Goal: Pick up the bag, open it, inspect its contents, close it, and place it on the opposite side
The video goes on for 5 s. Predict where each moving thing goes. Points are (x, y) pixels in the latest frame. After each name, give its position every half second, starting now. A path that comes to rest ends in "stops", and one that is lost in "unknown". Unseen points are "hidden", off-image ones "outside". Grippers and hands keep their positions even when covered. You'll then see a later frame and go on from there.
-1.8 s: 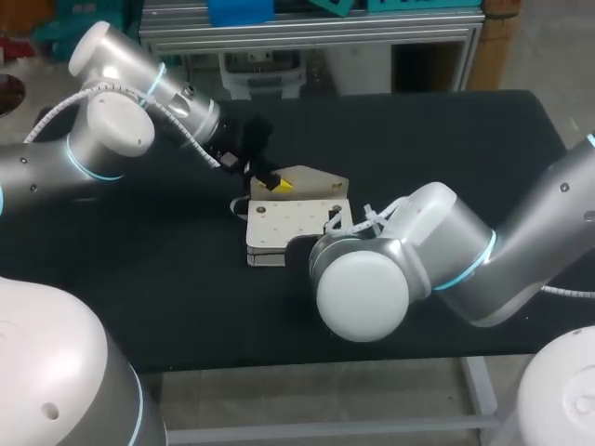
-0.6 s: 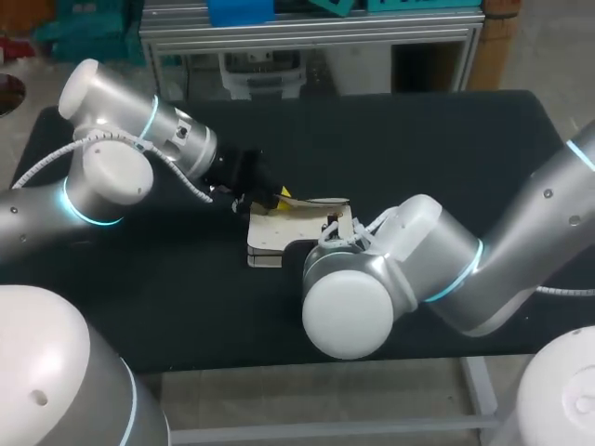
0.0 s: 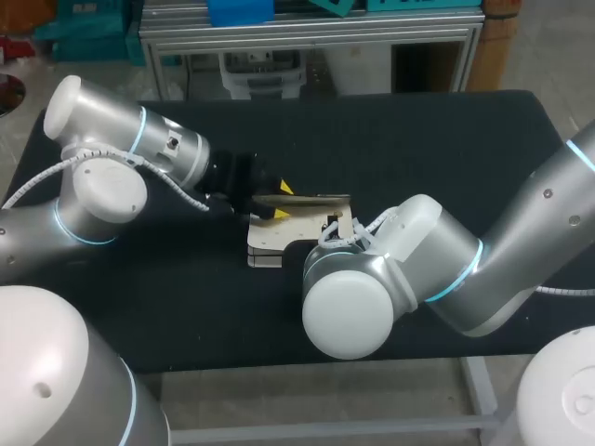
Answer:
robot's left gripper: (283, 201) (280, 192) (279, 210) (279, 216) (283, 214) (279, 219) (280, 221) (281, 220) (276, 223) (282, 219) (271, 215)

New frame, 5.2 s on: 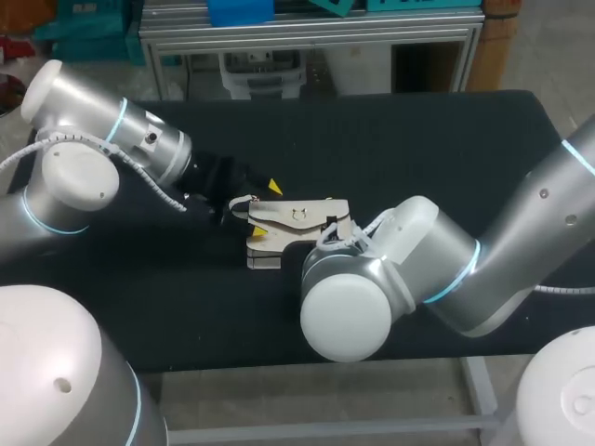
robot's left gripper: (268, 210) (263, 206) (252, 202) (250, 199) (239, 193) (235, 189) (234, 190) (230, 185) (229, 185) (228, 189) (231, 195)
robot's right gripper: (330, 245) (323, 239) (334, 225) (346, 200) (360, 176) (373, 176) (372, 177) (394, 168) (396, 166) (398, 165) (392, 172)

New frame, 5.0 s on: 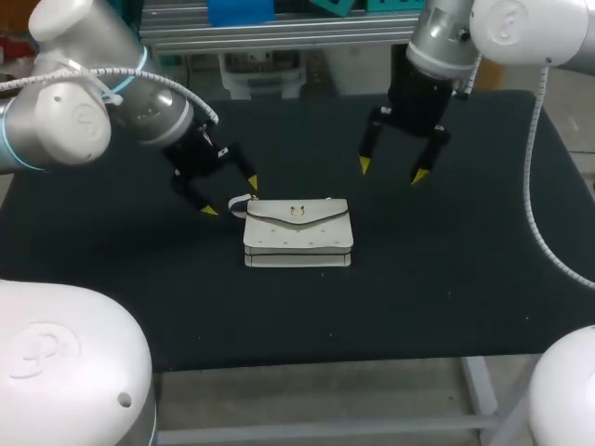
robot's left gripper: (231, 195) (233, 204) (239, 205) (242, 206) (246, 210) (248, 211) (249, 215) (250, 216) (252, 218) (250, 217) (247, 221)
robot's right gripper: (392, 172) (383, 189) (374, 195) (363, 199) (354, 200) (343, 206) (339, 211) (341, 210) (340, 212) (345, 207) (347, 206)

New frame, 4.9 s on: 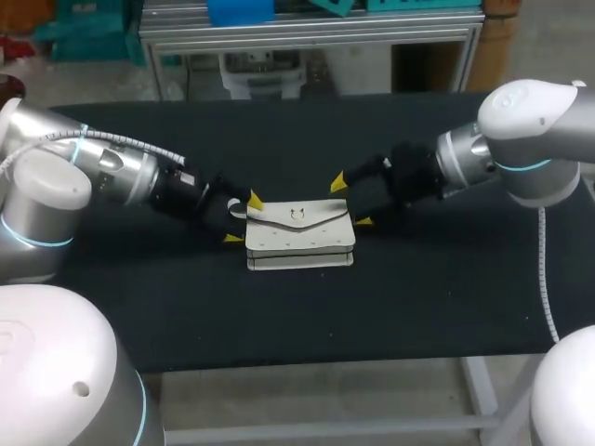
white flap handbag: (299, 235) (299, 235) (297, 235) (299, 236) (300, 235) (286, 224) (280, 219) (238, 198) (194, 176) (177, 168) (149, 158)
robot's left gripper: (246, 220) (248, 222) (246, 224) (248, 232) (252, 234) (235, 223) (235, 219) (190, 194) (142, 170) (122, 161) (107, 153)
robot's right gripper: (349, 205) (342, 207) (342, 212) (361, 208) (389, 203) (417, 190) (417, 190) (461, 163) (481, 144) (485, 138) (507, 131)

